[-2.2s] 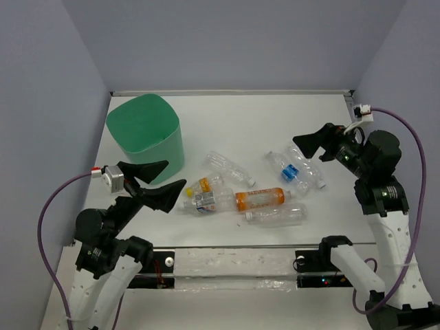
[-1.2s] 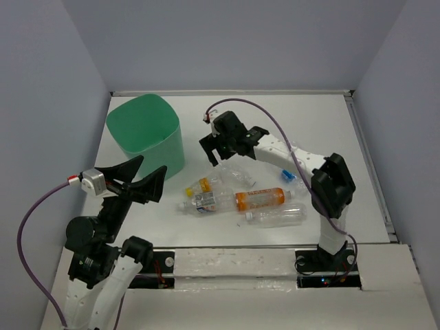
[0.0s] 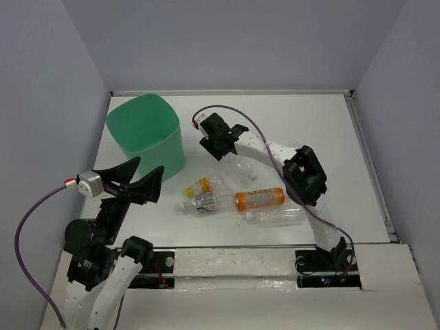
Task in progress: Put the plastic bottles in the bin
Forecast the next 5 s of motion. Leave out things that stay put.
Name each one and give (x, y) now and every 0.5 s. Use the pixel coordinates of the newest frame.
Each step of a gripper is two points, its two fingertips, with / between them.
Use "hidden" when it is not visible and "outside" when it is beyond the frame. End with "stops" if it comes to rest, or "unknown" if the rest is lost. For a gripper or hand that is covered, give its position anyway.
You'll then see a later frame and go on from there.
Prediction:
clear plastic bottle: (233, 161) (203, 150) (169, 144) (140, 141) (143, 143) stops
clear plastic bottle: (306, 166) (306, 166) (306, 166) (306, 166) (306, 166) (306, 166) (309, 163) (316, 154) (300, 137) (230, 106) (185, 121)
right gripper: (219, 161)/(225, 155) (186, 138)/(198, 140) (150, 117)/(166, 129) (149, 111)/(167, 127) (217, 133)/(232, 141) (285, 155)/(296, 155) (290, 151)/(302, 149) (300, 143)/(314, 143) (285, 131)/(299, 133) (222, 116)/(235, 116) (172, 111)/(187, 120)

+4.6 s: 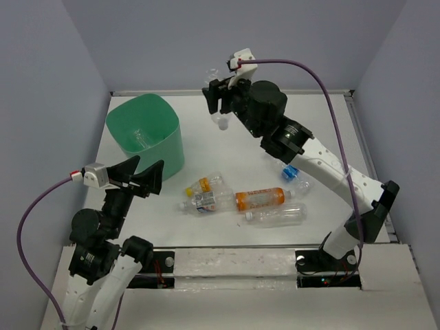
clear plastic bottle: (217, 100) (181, 124) (157, 142) stops
blue-label bottle: (290, 172) (290, 172) (290, 172) (290, 172) (291, 174) (301, 166) (237, 125) (182, 105) (150, 112) (135, 135) (132, 137)
left gripper: (140, 156)/(164, 161) (138, 156)/(162, 160) (137, 157)/(161, 161) (137, 157)/(161, 162) (137, 157)/(162, 162) (137, 157)/(162, 162) (137, 157)/(162, 162) (137, 157)/(162, 162) (138, 157)/(162, 163) (144, 157)/(168, 163) (184, 152)/(204, 167)
right gripper: (211, 113)/(224, 113) (166, 110)/(182, 121) (177, 113)/(193, 125) (259, 137)/(273, 136) (266, 169)/(277, 165) (275, 162)/(285, 158) (222, 134)/(234, 130) (165, 106)/(182, 114) (154, 102)/(173, 118) (190, 126)/(207, 140) (263, 183)/(277, 182)

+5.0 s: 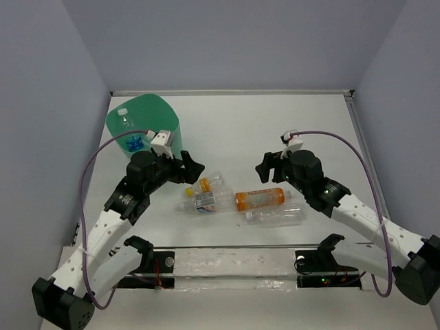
small yellow-capped bottle: (206, 184) (206, 184) (205, 185) (207, 183) (208, 179) (204, 145) (164, 104) (145, 112) (159, 134) (163, 137) (163, 137)
left gripper: (184, 151)/(204, 167) (206, 181)/(215, 186) (207, 184)/(218, 189) (208, 182)/(219, 187) (209, 179)/(219, 184) (193, 131)/(216, 136) (144, 85)/(170, 85) (116, 82)/(139, 79) (123, 116)/(149, 111) (131, 149)/(156, 145) (128, 155)/(153, 152)
right gripper: (263, 183)/(277, 182) (261, 167)/(270, 185) (261, 169)/(273, 188) (260, 170)/(273, 190) (259, 172)/(273, 191) (258, 173)/(271, 192) (255, 174)/(268, 193) (244, 186)/(260, 201) (223, 201)/(240, 212) (208, 202)/(223, 217) (209, 204)/(216, 217)

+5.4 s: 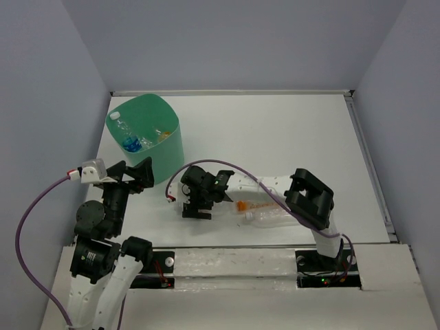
white-label bottle: (203, 206) (196, 188) (176, 160) (156, 130) (142, 115) stops
orange-label bottle: (263, 199) (263, 199) (263, 199) (263, 199) (263, 199) (263, 199) (263, 199) (263, 199) (263, 199) (258, 190) (215, 137)
large clear bottle: (277, 215) (277, 215) (277, 215) (277, 215) (277, 215) (277, 215) (277, 215) (278, 216) (278, 228) (279, 237) (275, 225)
left gripper: (124, 161)/(151, 157) (117, 163)/(143, 157) (116, 165)/(143, 158) (117, 166)/(143, 159) (124, 164)/(150, 160) (163, 161)/(188, 167) (221, 179)/(237, 190) (251, 201)/(258, 210) (258, 203)/(266, 212) (253, 194)/(260, 203) (206, 137)/(219, 141)
right gripper: (210, 206)/(210, 217) (186, 188)/(183, 198) (163, 158)/(167, 172) (142, 125)/(152, 143) (157, 109)/(170, 132) (232, 131)/(240, 155) (287, 159)/(290, 181) (299, 168)/(302, 191) (296, 173)/(300, 195) (293, 175)/(298, 198) (285, 177)/(291, 199)

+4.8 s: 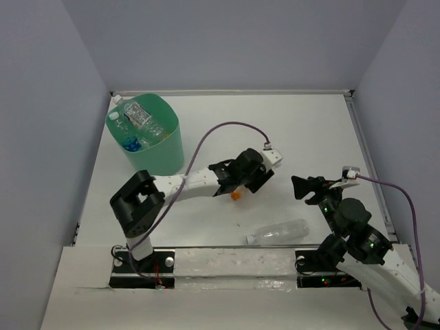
orange-label bottle: (254, 180) (171, 89) (154, 100) (152, 104) stops
large clear bottle: (279, 233) (269, 215) (264, 203) (263, 200) (265, 205) (268, 216) (274, 226) (271, 224) (246, 185) (182, 98) (160, 116)
left gripper: (246, 184)/(253, 192) (162, 85)/(182, 84) (139, 92)/(156, 88) (130, 96)/(147, 90) (124, 98)/(145, 91) (122, 97)/(144, 90) (126, 132)/(151, 131) (136, 144)/(161, 148) (122, 149)/(148, 148) (94, 161)/(115, 152) (95, 161)/(116, 152)
right gripper: (291, 177)/(297, 199) (277, 177)/(285, 198) (272, 180)/(282, 201) (267, 184)/(277, 204) (264, 187)/(273, 204) (277, 205)/(290, 211) (275, 211)/(288, 216) (267, 207)/(279, 212) (241, 171)/(256, 175) (174, 105)/(187, 108) (147, 109)/(160, 121)

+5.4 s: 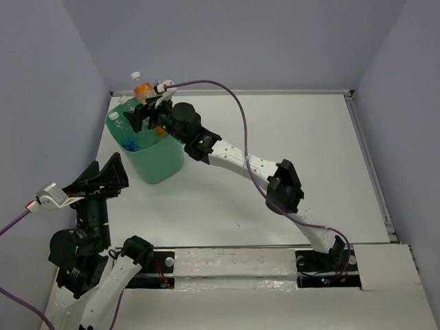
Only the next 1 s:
right gripper: (124, 113)/(137, 132) (148, 121)/(163, 143) (174, 126)/(189, 151)

